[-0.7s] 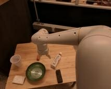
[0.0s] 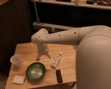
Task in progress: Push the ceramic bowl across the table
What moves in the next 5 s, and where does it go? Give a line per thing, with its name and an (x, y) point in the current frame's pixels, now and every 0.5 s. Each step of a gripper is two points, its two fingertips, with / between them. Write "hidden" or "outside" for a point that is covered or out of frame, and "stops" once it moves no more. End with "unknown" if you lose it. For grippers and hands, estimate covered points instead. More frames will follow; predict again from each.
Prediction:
robot's right gripper: (39, 59)/(50, 58) (39, 59)/(50, 58) (39, 59)/(50, 58) (39, 59)/(50, 58) (40, 60)/(51, 59) (39, 63)/(50, 61) (40, 67)/(51, 65) (41, 68)/(49, 67) (45, 71)/(46, 70) (46, 72)/(47, 72) (47, 73)/(48, 73)

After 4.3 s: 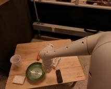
robot's right gripper: (47, 72)/(48, 71) (47, 72)/(48, 72) (47, 73)/(48, 72) (48, 72)/(49, 72) (49, 72)/(50, 72) (50, 71)/(51, 71) (50, 71)/(52, 71) (51, 71)/(52, 71) stops

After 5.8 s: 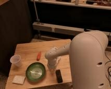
robot's right gripper: (51, 72)/(52, 72) (50, 72)/(51, 72) (49, 72)/(50, 72) (47, 72)/(48, 72) (46, 72)/(47, 72) (47, 71)/(48, 71) (48, 69)/(49, 69) (48, 68)/(49, 68) (49, 67)/(50, 67) (50, 66)/(51, 66) (49, 66)/(50, 66)

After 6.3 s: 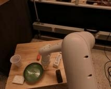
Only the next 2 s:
green ceramic bowl: (33, 73) (32, 73) (31, 74) (29, 74) (27, 75)
white square sponge: (19, 80) (17, 80) (16, 81) (14, 81) (12, 82)
robot's right gripper: (45, 69)/(46, 68) (43, 69)/(44, 69) (42, 70)/(43, 70) (40, 71)/(41, 70) (39, 71)/(40, 71)

